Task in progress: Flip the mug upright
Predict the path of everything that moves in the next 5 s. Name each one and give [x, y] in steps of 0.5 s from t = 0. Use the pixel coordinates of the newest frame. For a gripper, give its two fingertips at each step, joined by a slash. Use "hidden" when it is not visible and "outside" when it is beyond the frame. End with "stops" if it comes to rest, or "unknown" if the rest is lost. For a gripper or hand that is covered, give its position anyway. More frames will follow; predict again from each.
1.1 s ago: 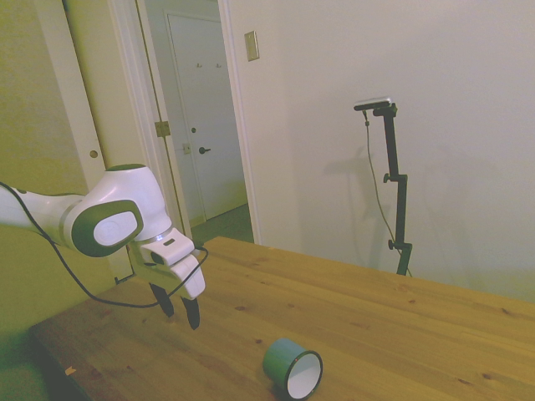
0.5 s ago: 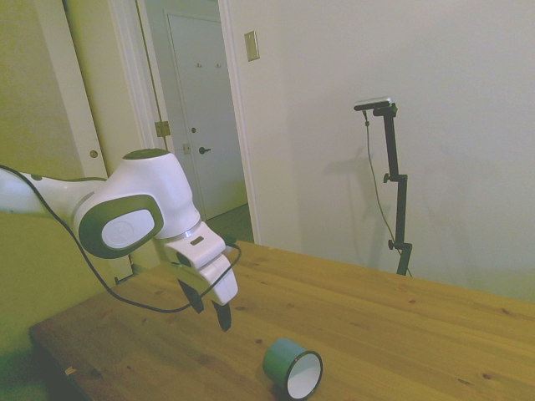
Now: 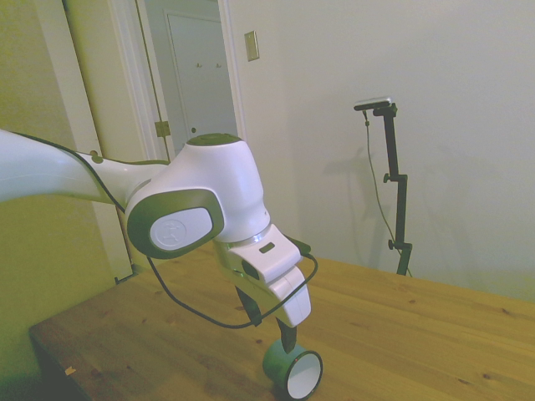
teal enamel mug: [293, 369] [293, 369] [293, 369] [293, 369] [293, 369] [292, 369] [289, 366] [283, 358] [283, 338] [288, 312] [288, 281]
gripper: [285, 343]/[256, 318] [322, 367]/[288, 334] [304, 368]/[274, 335] [299, 367]/[269, 333] [281, 362]/[255, 328] [281, 357]/[256, 325] [278, 357]/[255, 326] [275, 349]/[263, 334] [275, 339]/[272, 335] [279, 304]/[279, 304] [275, 261]/[275, 261]

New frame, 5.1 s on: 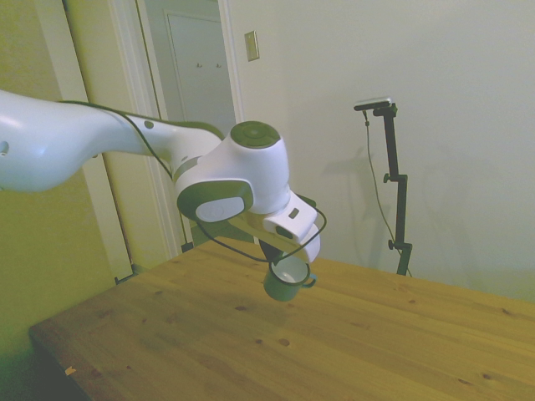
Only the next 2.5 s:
teal enamel mug: [288, 278] [300, 305] [299, 311] [299, 315] stops
gripper: [276, 262]/[276, 262] [291, 295]/[291, 295] [288, 295]/[288, 295] [289, 300]/[289, 300] [291, 302]/[288, 300] [287, 293]/[275, 287]

